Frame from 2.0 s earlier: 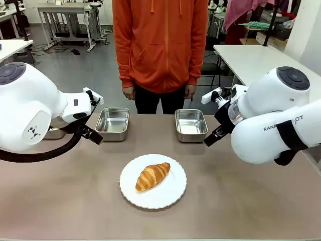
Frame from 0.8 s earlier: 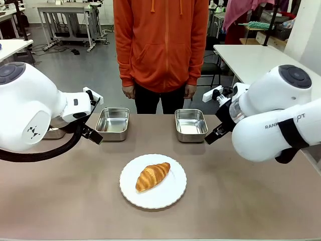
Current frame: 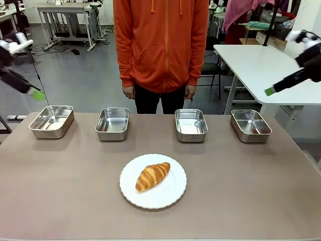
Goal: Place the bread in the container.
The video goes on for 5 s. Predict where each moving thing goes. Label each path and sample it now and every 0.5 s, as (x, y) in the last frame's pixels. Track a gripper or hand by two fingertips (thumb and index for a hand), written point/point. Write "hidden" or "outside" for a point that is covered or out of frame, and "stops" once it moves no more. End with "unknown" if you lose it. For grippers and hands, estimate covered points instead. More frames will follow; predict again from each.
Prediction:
robot's left gripper: (45, 99)/(41, 93) (23, 101)/(26, 94) (21, 97)/(23, 90) outside outside (7, 69)/(6, 68) stops
robot's right gripper: (280, 87)/(266, 93) (287, 90)/(274, 96) (290, 88)/(277, 93) (314, 74)/(302, 75) stops

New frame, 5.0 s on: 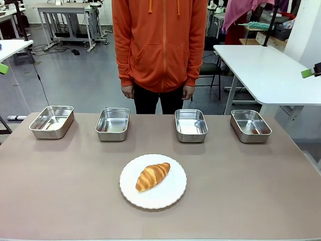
hand on the left: (133, 96)/(132, 99) (133, 96)/(132, 99) (133, 96)/(132, 99) (133, 96)/(132, 99) (133, 96)/(132, 99) (133, 95)/(132, 98) (134, 95)/(133, 98) (138, 94)/(137, 97) (147, 95)/(146, 98) stops
hand on the right: (183, 97)/(184, 100) (183, 97)/(184, 100) (183, 97)/(184, 100) (183, 97)/(184, 100) (183, 97)/(184, 100) (183, 96)/(184, 99) (185, 97)/(185, 100) (224, 102)/(237, 105) (231, 106)/(243, 109) stops

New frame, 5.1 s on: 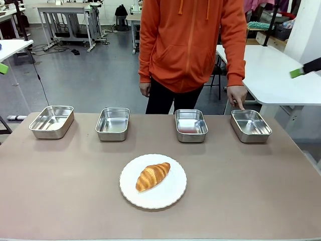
croissant: (153, 177) (153, 177) (153, 177) (153, 177) (153, 177) (153, 177) (153, 177) (153, 177) (153, 177) (152, 177) (159, 162)
hand on the left: (149, 94)/(148, 97) (141, 95)/(140, 98) (137, 95)/(136, 98) stops
robot's right gripper: (300, 74)/(289, 75) (240, 92)/(236, 104) (207, 139)/(220, 159) (209, 133)/(221, 154) (164, 146)/(176, 168) (144, 166)/(159, 187) (141, 169)/(157, 188) (142, 169)/(159, 186) (144, 170)/(160, 185) (148, 175)/(155, 182) (148, 174)/(156, 181)

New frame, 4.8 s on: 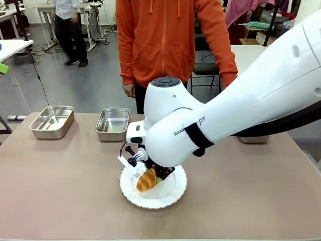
croissant: (152, 177) (169, 140) (192, 114) (226, 106) (228, 106) (249, 103) (254, 110) (254, 112) (251, 119) (247, 126) (247, 126)
robot's right gripper: (149, 175)/(157, 182) (151, 159)/(157, 167) (202, 100)/(202, 108) (226, 105)/(220, 110) (226, 106)/(220, 110) (258, 102)/(250, 105) (254, 112)/(247, 114) (258, 112)/(245, 115) (261, 111)/(245, 115) stops

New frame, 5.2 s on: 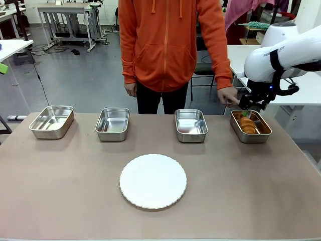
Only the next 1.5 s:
hand on the right: (225, 104)/(241, 104) (188, 96)/(192, 100) (187, 100)/(189, 103) (184, 99)/(184, 102)
robot's right gripper: (262, 110)/(244, 115) (268, 105)/(246, 109) (281, 130)/(256, 132) (278, 144)/(254, 147)

